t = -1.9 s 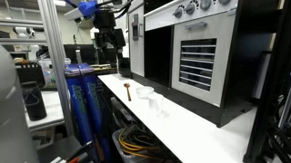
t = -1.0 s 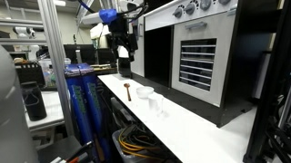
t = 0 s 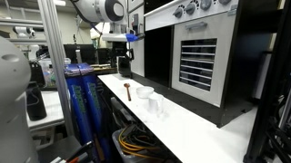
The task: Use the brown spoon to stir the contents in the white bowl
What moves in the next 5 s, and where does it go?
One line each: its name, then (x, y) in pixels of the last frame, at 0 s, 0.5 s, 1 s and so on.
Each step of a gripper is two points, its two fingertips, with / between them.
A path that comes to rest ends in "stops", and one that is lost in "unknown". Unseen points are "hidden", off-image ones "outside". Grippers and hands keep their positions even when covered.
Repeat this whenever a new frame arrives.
gripper: (129, 67)/(114, 67) (129, 76)/(114, 78) (131, 77)/(117, 80) (132, 77)/(118, 80) (135, 80)/(122, 83) (135, 80)/(122, 83) (134, 82)/(122, 84) (133, 86)/(122, 88) (132, 87)/(120, 89) stops

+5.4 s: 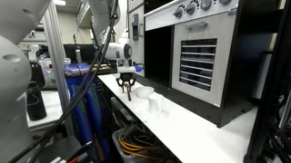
brown wooden spoon: (128, 91) (129, 88) (132, 83) (133, 74) (134, 65) (139, 60) (144, 62) (148, 63) (151, 65) (153, 66) (154, 65)
gripper: (130, 91)/(123, 91) (128, 91)/(127, 92) (132, 84)/(131, 84) (133, 71)/(131, 71) (135, 65)/(133, 66) (140, 61)/(138, 62) (145, 62)/(144, 63) (148, 66)/(147, 67) (152, 67)/(151, 68) (154, 68)/(153, 69) (154, 67)/(154, 68)

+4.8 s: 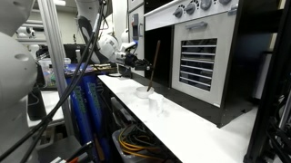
brown wooden spoon: (154, 67) (154, 64) (152, 65) (152, 67) (153, 67) (153, 67) (150, 67) (147, 68) (145, 68) (150, 68) (152, 69)
gripper: (154, 68)/(153, 69) (154, 65)/(154, 65) (153, 66)/(152, 66) (152, 69)/(152, 70) (153, 68)/(153, 69) (154, 69)/(153, 69) (152, 70)/(152, 70) (147, 68)/(146, 69) (145, 70)/(144, 70) (150, 71)/(150, 71) (153, 71)/(152, 72)

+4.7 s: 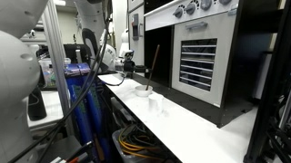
brown wooden spoon: (152, 69) (152, 69) (150, 69) (147, 68) (150, 67) (152, 65) (152, 65) (151, 66) (148, 67) stops
gripper: (152, 71)/(152, 71) (152, 71)/(152, 71) (148, 70)/(148, 71) (147, 69)/(147, 70) (150, 67)/(150, 67) (152, 66)/(152, 66) (152, 66)/(152, 67) (150, 67)/(150, 68) (146, 68)/(146, 68) (144, 69)/(144, 70) (147, 69)/(147, 70)

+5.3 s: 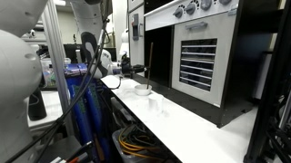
gripper: (150, 68)/(150, 69) (151, 66)/(151, 66) (150, 65)/(150, 66) (148, 68)/(149, 68) (145, 69)/(145, 69) (144, 69)/(144, 69) (146, 70)/(146, 71) (150, 72)/(150, 73) (151, 71)/(151, 72) (151, 69)/(151, 69) (152, 69)/(152, 69)

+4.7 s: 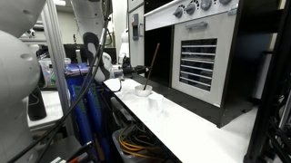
brown wooden spoon: (151, 68) (153, 68) (152, 68) (151, 68) (151, 66) (152, 58) (150, 53) (140, 60) (126, 64) (118, 70) (121, 75)
gripper: (151, 69)/(151, 69) (152, 69)/(153, 69) (153, 70)/(153, 70) (150, 69)/(150, 70) (150, 67)/(150, 68) (154, 59)/(154, 59) (150, 53)/(150, 54) (140, 61)/(139, 61) (127, 63)/(126, 64) (119, 68)/(117, 69) (122, 75)/(121, 75)

